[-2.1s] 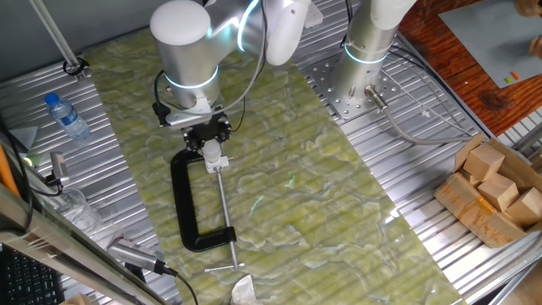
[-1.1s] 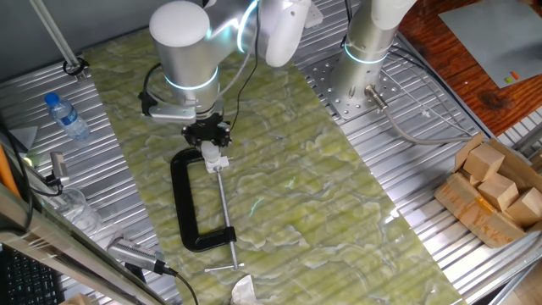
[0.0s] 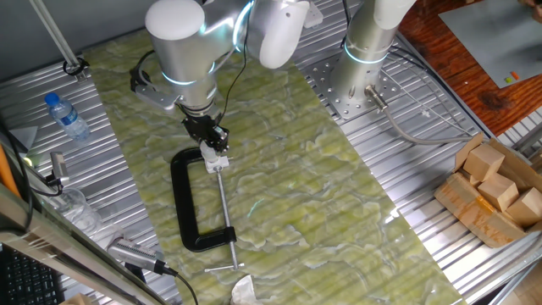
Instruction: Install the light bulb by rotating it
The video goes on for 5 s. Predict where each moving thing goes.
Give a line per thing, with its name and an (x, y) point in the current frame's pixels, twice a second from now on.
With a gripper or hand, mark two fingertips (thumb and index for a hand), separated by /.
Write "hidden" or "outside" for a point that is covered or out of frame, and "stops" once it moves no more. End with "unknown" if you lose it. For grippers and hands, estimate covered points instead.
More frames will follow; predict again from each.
black robot gripper: (202, 146)/(217, 153) (203, 145)/(216, 155) (205, 143)/(214, 156) (207, 142)/(213, 157) (205, 143)/(215, 157) (200, 143)/(220, 154) (196, 144)/(225, 151) (194, 146)/(227, 148) (193, 149)/(228, 143) stops
human hand on the left: outside outside outside (524, 21)/(518, 31) (527, 20)/(521, 29) (532, 17)/(525, 25) (537, 15)/(529, 20) (538, 14)/(529, 18) (537, 14)/(527, 19) (539, 14)/(531, 18) (526, 7)/(522, 14)

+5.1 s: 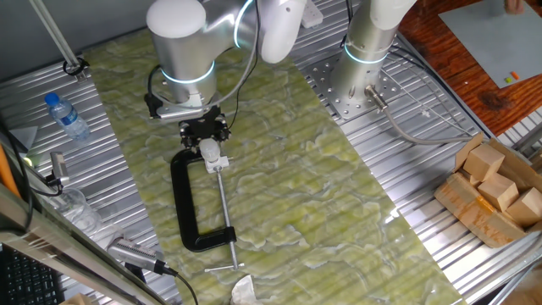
black robot gripper: (192, 150)/(224, 144) (195, 150)/(220, 145) (198, 149)/(218, 146) (198, 148)/(217, 148) (198, 147)/(216, 151) (198, 147)/(215, 152) (198, 147)/(216, 152) (199, 146)/(217, 153) (201, 145)/(217, 154) stops
human hand on the left: (523, 6)/(519, 14) outside outside outside outside (500, 8)/(493, 17) stops

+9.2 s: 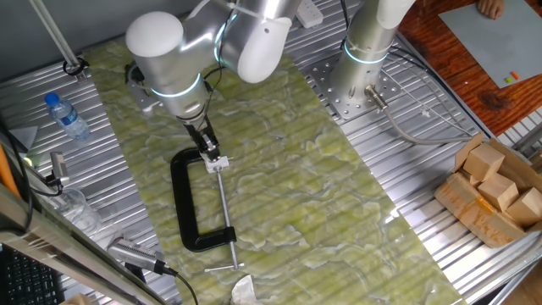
black robot gripper: (205, 144)/(213, 159) (205, 143)/(213, 160) (206, 143)/(212, 160) (206, 142)/(212, 160) (206, 142)/(212, 160) (206, 142)/(212, 160) (204, 138)/(213, 162) (201, 138)/(218, 162) (195, 141)/(225, 157) (192, 146)/(226, 151) (192, 152)/(226, 146)
human hand on the left: (502, 10)/(495, 19) (502, 10)/(495, 19) (502, 10)/(495, 19) (502, 10)/(495, 19) (503, 10)/(495, 19) (504, 10)/(496, 19) (511, 8)/(503, 16) (532, 25)/(521, 33) stops

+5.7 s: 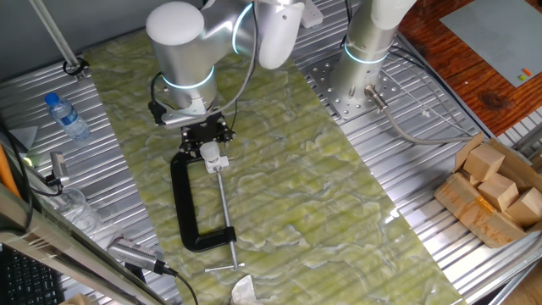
black robot gripper: (194, 157)/(227, 144) (195, 157)/(227, 145) (197, 156)/(223, 147) (200, 154)/(221, 147) (201, 155)/(220, 149) (200, 153)/(219, 152) (199, 151)/(217, 154) (201, 149)/(218, 155) stops

